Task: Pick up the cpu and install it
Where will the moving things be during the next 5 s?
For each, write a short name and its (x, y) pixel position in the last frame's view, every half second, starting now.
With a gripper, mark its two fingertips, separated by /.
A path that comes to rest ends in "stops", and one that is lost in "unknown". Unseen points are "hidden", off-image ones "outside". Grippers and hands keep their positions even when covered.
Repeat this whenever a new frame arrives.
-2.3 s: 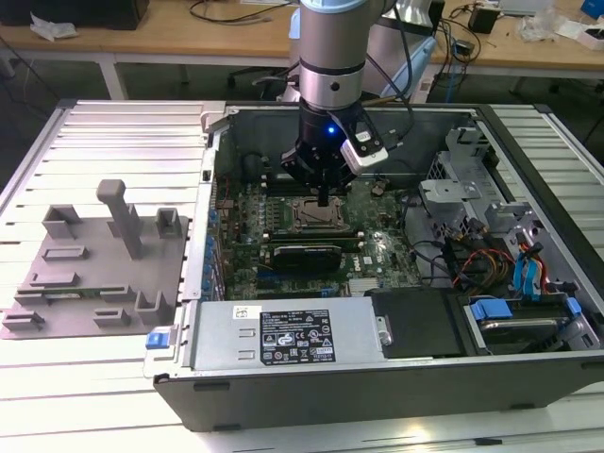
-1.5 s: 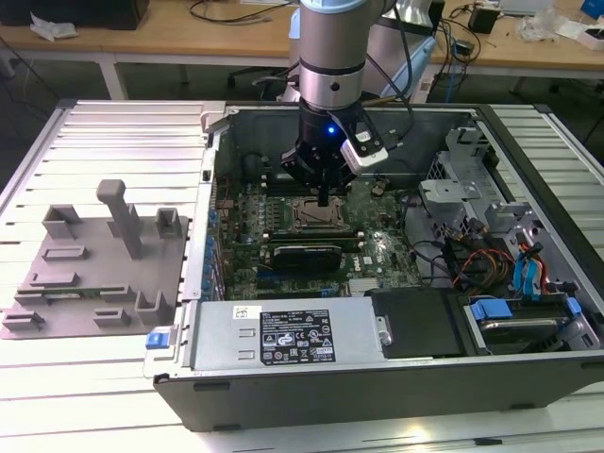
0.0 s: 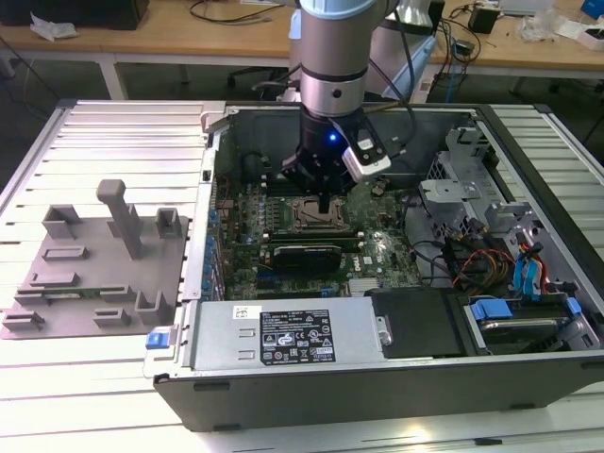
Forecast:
gripper: (324, 211)/(324, 211) (325, 215)/(324, 215) (325, 221)/(325, 221) (320, 222)/(320, 222) (318, 224)/(317, 224) (315, 227)/(314, 227) (313, 228)/(313, 228) (312, 229)/(312, 229) (309, 230)/(309, 230) (305, 229)/(304, 229) (304, 230)/(304, 230)

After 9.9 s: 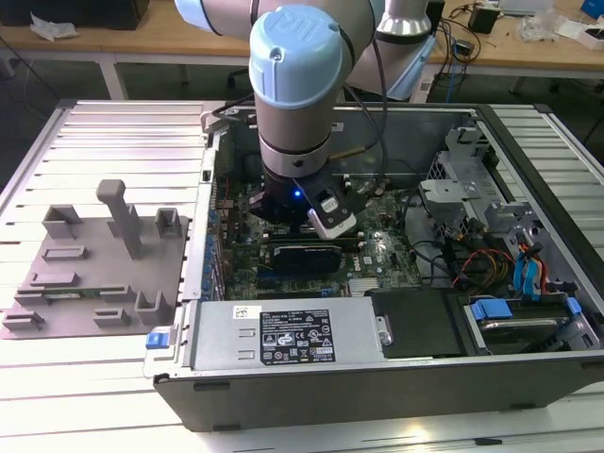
gripper: (296, 231)/(296, 231) (295, 232)/(295, 232) (290, 231)/(289, 231) (290, 226)/(289, 226) (293, 225)/(293, 225) (294, 223)/(293, 223) (294, 216)/(293, 216) (294, 207)/(294, 207) (296, 204)/(296, 204) (308, 204)/(308, 204) (312, 206)/(311, 206)

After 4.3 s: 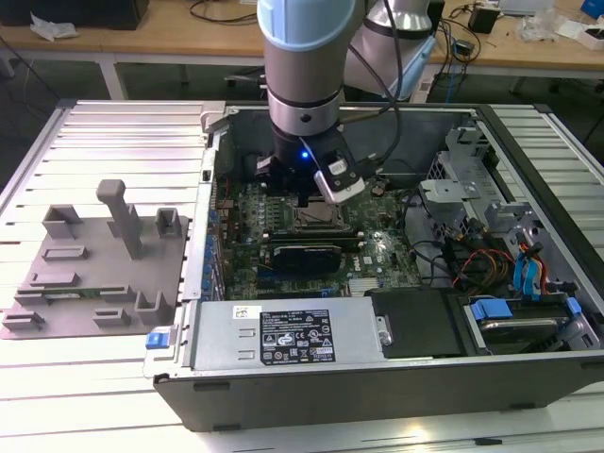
gripper: (304, 204)/(303, 204) (311, 205)/(310, 205) (312, 210)/(312, 210) (311, 215)/(310, 215) (309, 221)/(309, 221) (302, 227)/(301, 227) (299, 227)/(299, 227) (298, 227)/(298, 227) (296, 227)/(296, 227) stops

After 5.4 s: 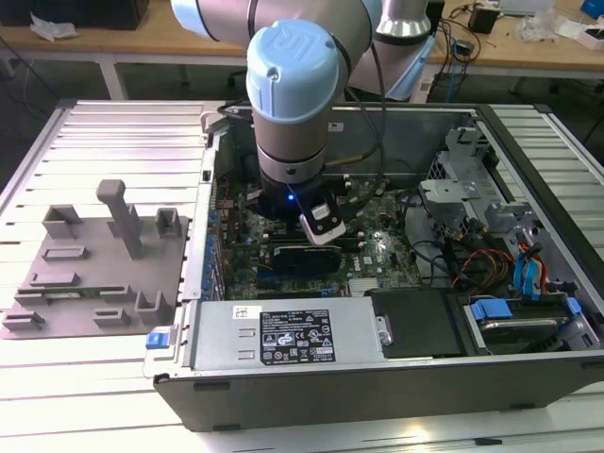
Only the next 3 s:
gripper: (293, 227)/(292, 227) (293, 225)/(293, 225) (296, 227)/(296, 227) (315, 223)/(315, 223) (314, 216)/(314, 216) (314, 208)/(314, 208) (316, 199)/(315, 199)

